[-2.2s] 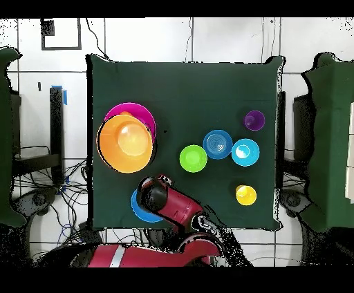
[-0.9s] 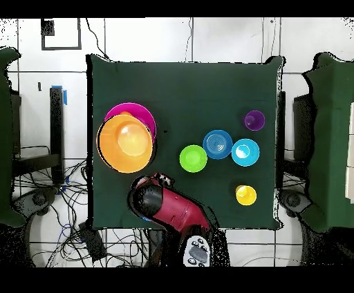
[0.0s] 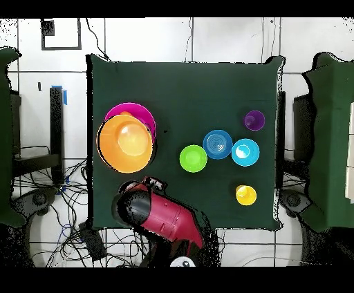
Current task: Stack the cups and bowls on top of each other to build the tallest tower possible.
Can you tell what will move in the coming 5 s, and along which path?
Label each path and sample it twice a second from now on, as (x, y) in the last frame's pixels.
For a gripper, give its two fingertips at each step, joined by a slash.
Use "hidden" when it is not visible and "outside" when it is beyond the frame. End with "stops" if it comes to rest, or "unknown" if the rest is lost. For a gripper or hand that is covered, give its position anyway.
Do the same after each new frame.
blue bowl: hidden hidden hidden hidden hidden (148, 179) (146, 175) (141, 158) (141, 140) (153, 112) (155, 100)
gripper: (155, 190)/(155, 190) (151, 196)/(151, 196) (152, 192)/(152, 192) (154, 174)/(154, 174) (158, 160)/(158, 160) (160, 157)/(160, 157) (159, 156)/(159, 156) (159, 146)/(159, 146) (160, 127)/(160, 127) (172, 98)/(172, 98) (174, 87)/(174, 87)

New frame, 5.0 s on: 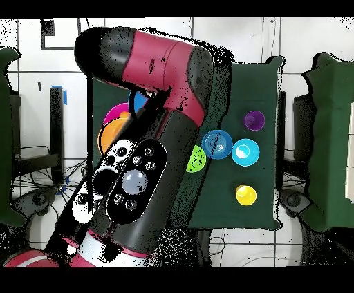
blue bowl: (155, 100) (138, 101) (131, 100) (134, 97) hidden hidden hidden (117, 99) (119, 104) hidden (163, 62)
gripper: (174, 87)/(174, 87) (159, 89)/(159, 89) (152, 86)/(152, 86) (156, 84)/(156, 84) (148, 86)/(148, 86) (123, 90)/(123, 90) (128, 91)/(128, 91) (139, 92)/(139, 92) (144, 90)/(144, 90) (138, 91)/(138, 92) (139, 85)/(134, 99)

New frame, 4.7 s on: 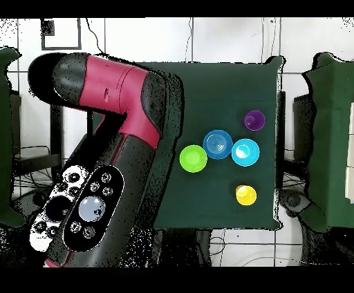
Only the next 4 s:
blue bowl: hidden (164, 59) (167, 44) hidden hidden hidden hidden hidden hidden
gripper: (139, 86)/(135, 98) (140, 85)/(135, 99) (140, 85)/(135, 99) (144, 83)/(139, 97) (165, 75)/(160, 88) (188, 74)/(183, 87) (202, 76)/(197, 89) (211, 74)/(210, 87) (224, 55)/(226, 69)

